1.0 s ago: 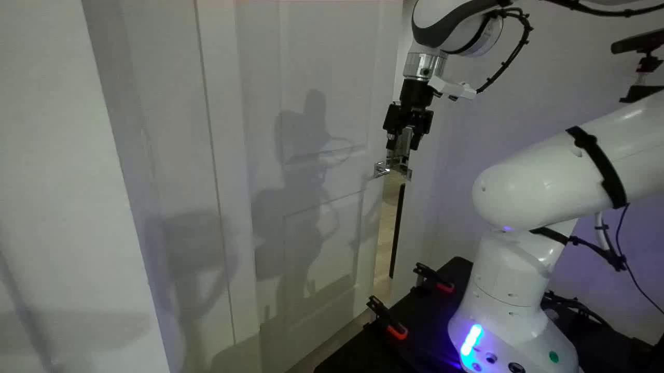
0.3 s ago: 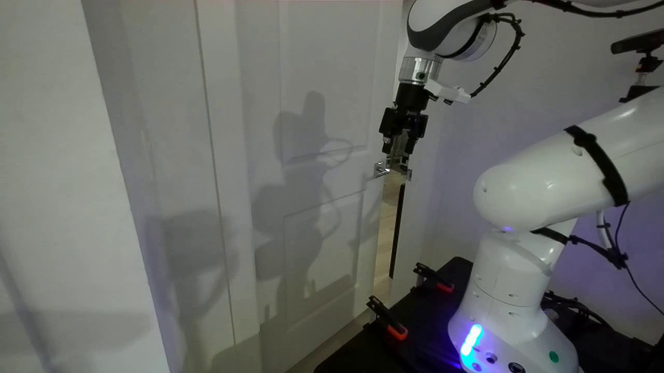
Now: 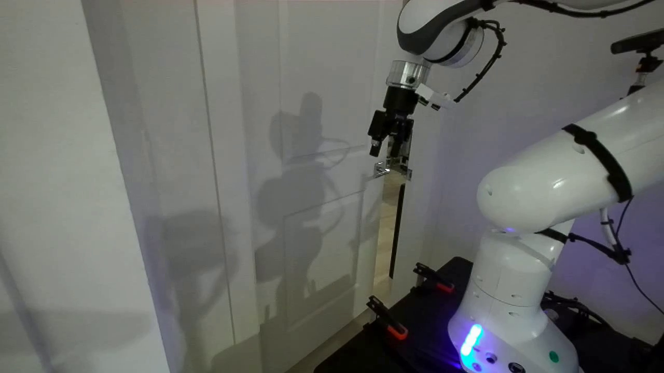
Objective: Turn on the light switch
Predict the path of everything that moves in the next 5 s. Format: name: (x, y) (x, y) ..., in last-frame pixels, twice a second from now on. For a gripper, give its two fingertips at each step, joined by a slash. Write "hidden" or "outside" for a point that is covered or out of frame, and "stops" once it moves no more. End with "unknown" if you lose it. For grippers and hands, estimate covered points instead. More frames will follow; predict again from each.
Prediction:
gripper: (391, 157)/(373, 156) (357, 163)/(343, 161) (327, 175)/(314, 175) (293, 182)/(279, 190) (268, 180)/(251, 191) (243, 170)/(222, 182) (215, 158)/(206, 163) (191, 155)/(191, 155) (182, 152)/(182, 152) (169, 147)/(169, 147) (155, 144)/(155, 144)

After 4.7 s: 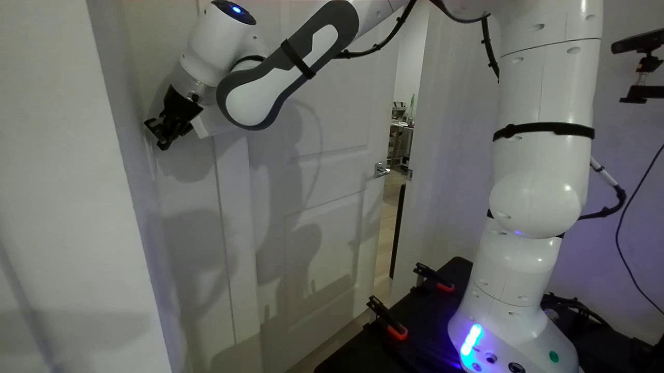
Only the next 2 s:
gripper: (161, 145)/(160, 145) (155, 144)/(155, 144) (157, 150)/(157, 150) (195, 159)/(195, 159) (236, 154)/(232, 156)

